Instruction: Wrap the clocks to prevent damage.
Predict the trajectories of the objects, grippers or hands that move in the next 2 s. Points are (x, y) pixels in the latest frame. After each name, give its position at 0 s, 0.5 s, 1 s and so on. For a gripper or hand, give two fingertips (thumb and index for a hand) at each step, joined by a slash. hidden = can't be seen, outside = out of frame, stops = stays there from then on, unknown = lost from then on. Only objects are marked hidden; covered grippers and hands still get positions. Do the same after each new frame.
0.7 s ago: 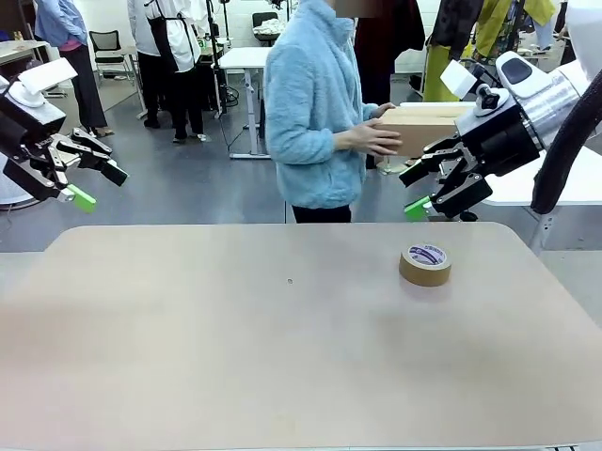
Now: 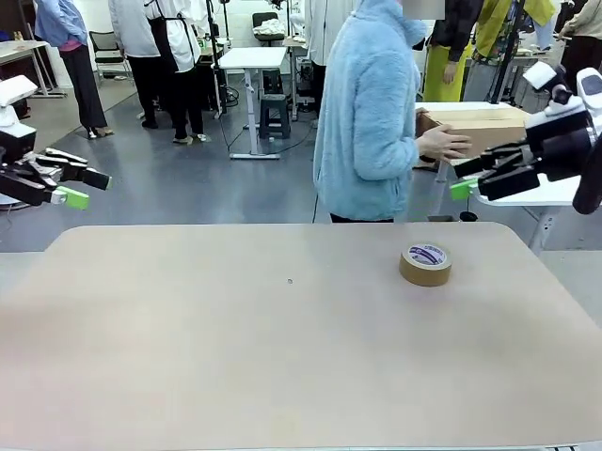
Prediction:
cardboard box: (474, 134) (489, 141) (503, 147) (510, 150) (512, 150)
hand on the left: (451, 127)/(471, 138) (468, 134)/(488, 148) (485, 141)/(504, 157) (493, 144)/(511, 161) (494, 145)/(511, 162)
hand on the right: (421, 110)/(429, 111) (437, 117)/(445, 117) (454, 123)/(461, 123) outside outside
robot's left gripper: (88, 204)/(110, 184) (53, 192)/(71, 172) (47, 184)/(65, 164) stops
robot's right gripper: (455, 174)/(450, 193) (473, 189)/(469, 207) (480, 183)/(477, 202) stops

